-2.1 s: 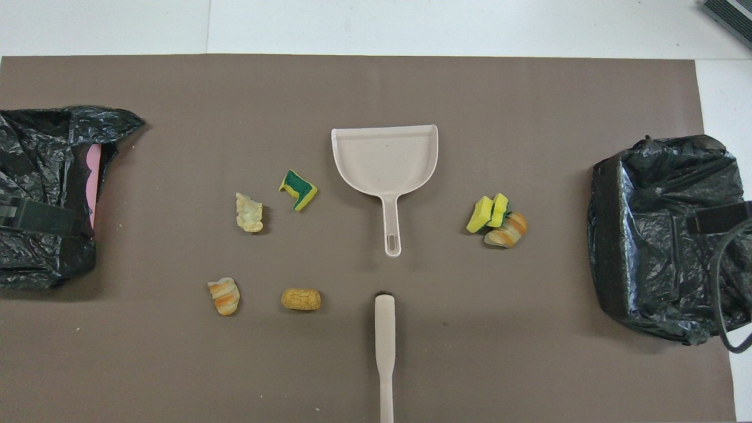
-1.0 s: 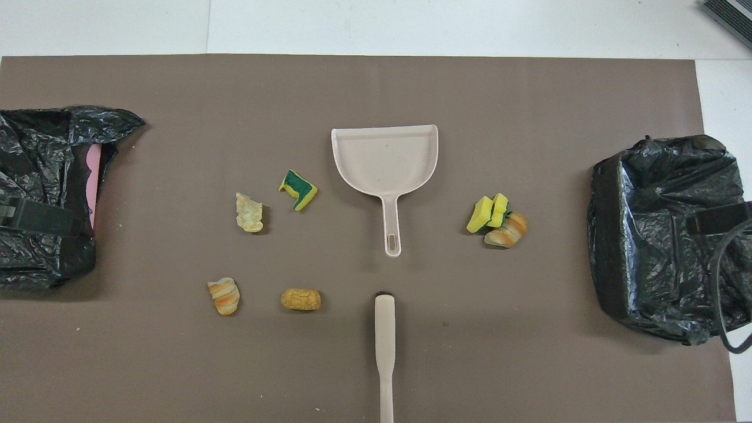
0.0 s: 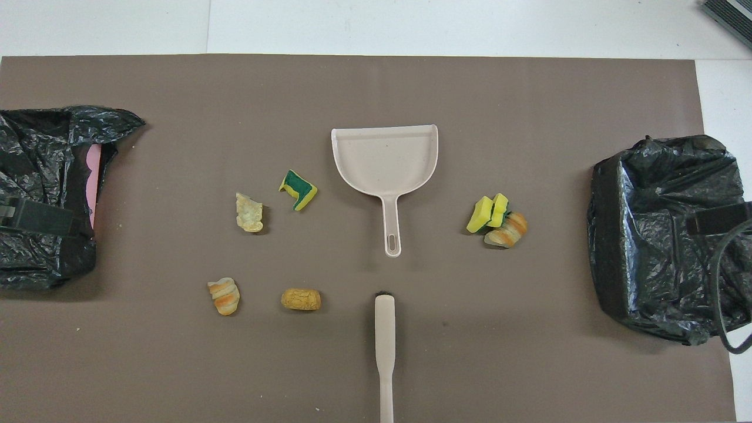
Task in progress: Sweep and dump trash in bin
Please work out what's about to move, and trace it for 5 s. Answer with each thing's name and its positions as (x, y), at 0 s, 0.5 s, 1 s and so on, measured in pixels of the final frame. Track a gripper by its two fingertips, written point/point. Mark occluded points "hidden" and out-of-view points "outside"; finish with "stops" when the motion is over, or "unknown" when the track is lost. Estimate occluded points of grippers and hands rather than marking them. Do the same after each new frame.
robot's left gripper: (72, 227)/outside (72, 227)/outside (72, 227)/outside (72, 227)/outside (79, 228)/(4, 217) (122, 247)/(48, 230) (211, 309)/(140, 292) (331, 349)/(269, 339) (377, 377)/(322, 369) (410, 399)/(363, 393) (411, 413)/(366, 407)
robot's right gripper: outside/(694, 225) outside/(694, 225) outside/(694, 225) outside/(694, 225) outside/(693, 226) (732, 211)/(667, 218) (661, 172)/(604, 181) (562, 158)/(513, 165) (491, 163)/(446, 167) (458, 173)/(413, 176) (433, 194)/(390, 199)

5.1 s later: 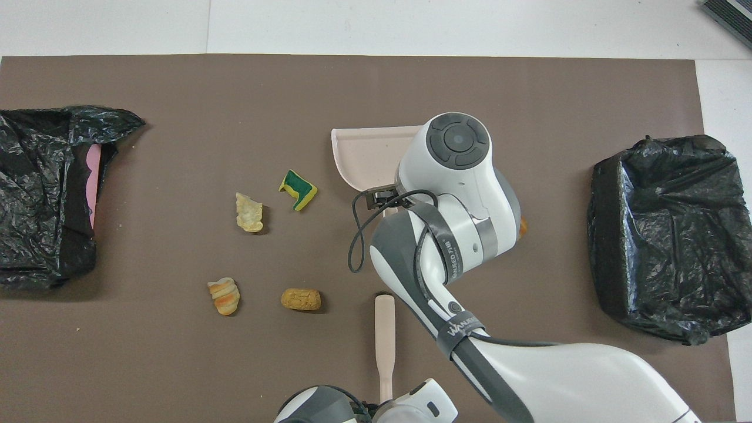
beige dustpan: (385, 176) (385, 176) (385, 176) (397, 162) (414, 173) (419, 208) (400, 242) (395, 246) stops
beige hand brush: (385, 362) (387, 362) (375, 366) (337, 370) (294, 369) (254, 365) (217, 359) (232, 333) (261, 322) (281, 334) (295, 349)
orange-striped croissant piece: (224, 296) (224, 296) (224, 296) (224, 296) (224, 296) (224, 296) (224, 296) (240, 286) (269, 277) (282, 277) (283, 280)
robot's left gripper: (410, 412)/(366, 406) (398, 405)/(377, 402) (381, 410)/(368, 409) (345, 421)/(331, 421) (301, 412)/(286, 415) (275, 402)/(261, 410) (240, 384)/(228, 393) (252, 354)/(240, 361) (278, 346)/(265, 350) (302, 359)/(290, 366) (323, 367)/(313, 377)
robot's right gripper: (425, 198)/(382, 204) (411, 213)/(369, 221) (404, 220)/(383, 224) (425, 208)/(413, 215) (483, 186)/(475, 199) (474, 210)/(473, 225) (455, 233)/(456, 247) (450, 239)/(450, 253) stops

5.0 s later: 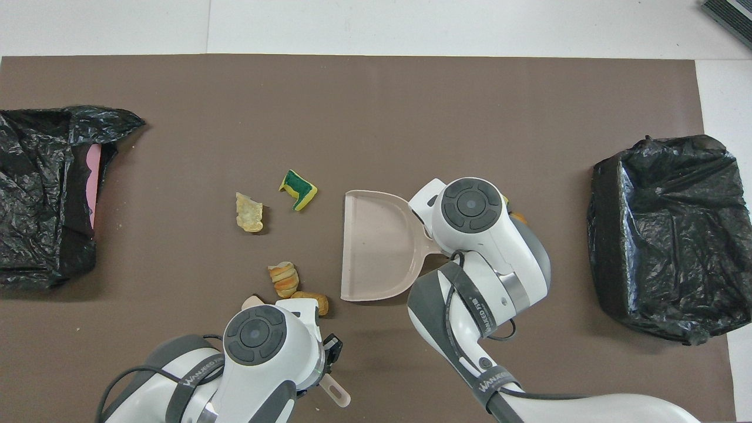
beige hand brush: (296, 350) (304, 328) (307, 311) (308, 309) (322, 307) (348, 292) (327, 270) (256, 241) (217, 226) (229, 226) (281, 244)
green and yellow sponge piece: (298, 189) (298, 189) (298, 189) (298, 189) (298, 189) (298, 189) (298, 189) (298, 189) (298, 189) (298, 189) (331, 197)
pale pastry piece: (249, 213) (249, 213) (249, 213) (249, 213) (249, 213) (249, 213) (249, 213) (249, 213) (249, 213) (260, 217) (308, 235)
orange-striped croissant piece: (283, 280) (285, 268) (289, 255) (295, 245) (309, 237) (318, 233) (321, 233) (322, 233) (322, 233) (322, 233) (343, 238)
golden-brown nugget: (309, 303) (313, 295) (318, 287) (322, 283) (333, 278) (378, 272) (402, 270) (401, 268) (398, 266) (392, 265) (390, 264)
robot's left gripper: (325, 367)/(316, 377) (342, 341)/(334, 352) (337, 326)/(327, 335) (334, 328)/(323, 336) (340, 329)/(329, 335) (384, 314)/(372, 320) (356, 301)/(343, 305) (266, 271)/(253, 272) (205, 255)/(192, 254) (225, 256)/(212, 254) (280, 274)/(269, 271)
robot's right gripper: (451, 239)/(451, 253) (453, 239)/(453, 253) (454, 241)/(454, 256) (462, 246)/(460, 261) (460, 248)/(459, 263) (463, 249)/(462, 264) (464, 249)/(462, 264) (463, 249)/(461, 264) (460, 249)/(457, 264) (454, 253)/(450, 267) (454, 253)/(450, 268)

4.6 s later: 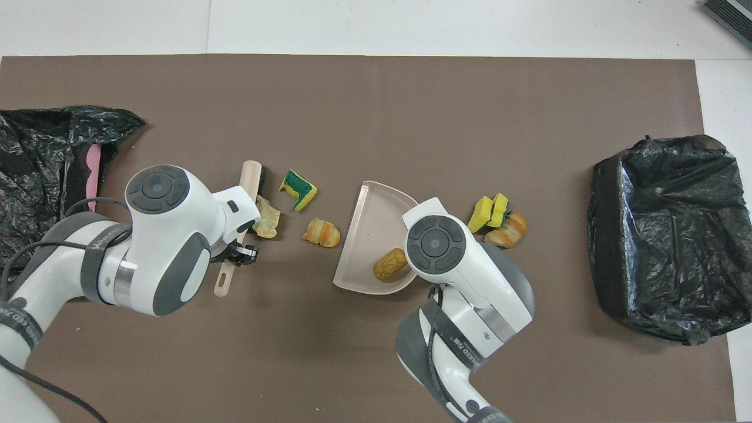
beige dustpan: (395, 242) (395, 242) (395, 242) (399, 240) (424, 227) (499, 200) (612, 197) (709, 228) (725, 241) (723, 246) (723, 250)
beige hand brush: (239, 228) (297, 251) (342, 277) (334, 289) (327, 314) (350, 359) (360, 369) stops
green and yellow sponge piece: (298, 189) (345, 201) (393, 214) (395, 214) (417, 203) (491, 177) (604, 173) (712, 203) (726, 213) (720, 218) (694, 227)
pale pastry piece: (266, 219) (326, 241) (371, 263) (372, 262) (384, 250) (460, 229) (572, 230) (686, 264) (707, 277) (703, 283) (647, 289)
orange-striped croissant piece: (322, 233) (352, 240) (392, 244) (397, 241) (421, 230) (495, 207) (604, 207) (714, 236) (734, 244) (730, 246) (675, 258)
golden-brown nugget: (390, 264) (391, 264) (399, 265) (404, 262) (431, 251) (508, 229) (622, 232) (729, 265) (748, 275) (745, 275) (686, 289)
robot's left gripper: (237, 258)/(225, 256) (300, 283)/(288, 280) (341, 305)/(330, 301) (334, 322)/(321, 320) (331, 346)/(318, 346) (360, 409)/(347, 409) (368, 420)/(355, 420) (380, 416)/(355, 418) (384, 347)/(333, 347) (327, 265)/(271, 261) (218, 226)/(151, 219)
robot's right gripper: (454, 253)/(450, 268) (454, 253)/(450, 268) (454, 254)/(450, 268) (455, 253)/(451, 268) (483, 240)/(479, 255) (570, 211)/(566, 228) (702, 218)/(697, 236) outside outside outside outside

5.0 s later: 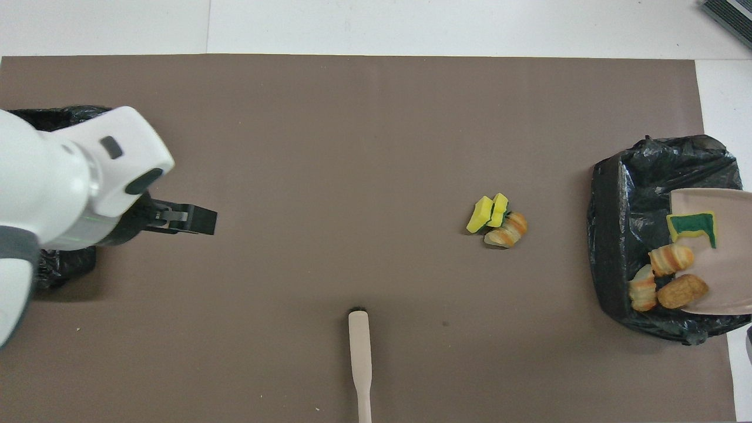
beige dustpan: (723, 250) (726, 254) (731, 259) (728, 265) (726, 272) (733, 277) (710, 263) (639, 225) (551, 202) (463, 181) (388, 168)
green and yellow sponge piece: (692, 228) (703, 230) (714, 235) (706, 242) (664, 240) (644, 236) (644, 236) hidden hidden (644, 236) (644, 236)
robot's left gripper: (206, 225)/(138, 218) (93, 214)/(19, 208) (51, 209)/outside (48, 235)/outside (46, 237)/outside stops
robot's right gripper: outside outside outside outside outside outside outside (743, 276)/(729, 294) (626, 258)/(606, 269) (492, 249)/(474, 253) (397, 227)/(380, 227)

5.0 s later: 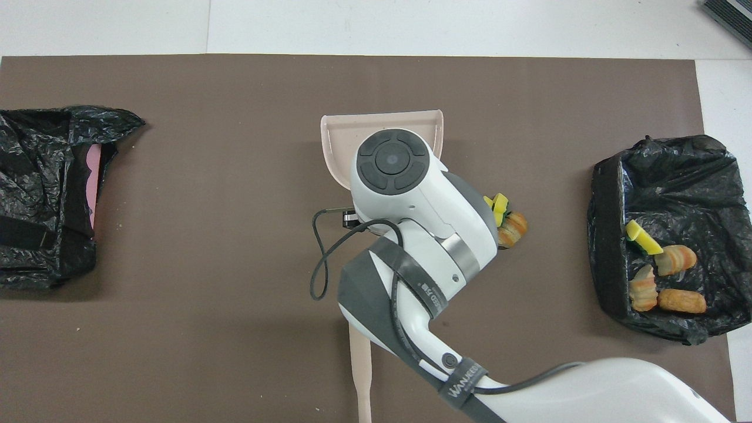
beige dustpan: (383, 167) (362, 172) (356, 180) (356, 184) (356, 184) (356, 184) (356, 184) (356, 184) (356, 184) (362, 177) (363, 179)
beige hand brush: (362, 371) (362, 371) (362, 371) (362, 371) (362, 371) (362, 371) (362, 371) (361, 372) (359, 374) (376, 373) (450, 335)
robot's left gripper: (45, 240)/outside (45, 240)/outside (47, 240)/outside (48, 236)/outside (129, 207)/(58, 192) (255, 190)/(193, 184) (357, 202)/(306, 198) (374, 224)/(330, 221) (377, 229)/(337, 226) (363, 226)/(348, 224) (345, 226)/(330, 220)
robot's right gripper: (391, 226)/(374, 227) (361, 225)/(345, 224) (362, 233)/(346, 232) (386, 238)/(342, 238) (397, 310)/(344, 311) (403, 394)/(354, 403) (393, 418)/outside (390, 421)/outside outside outside (463, 400)/(448, 404)

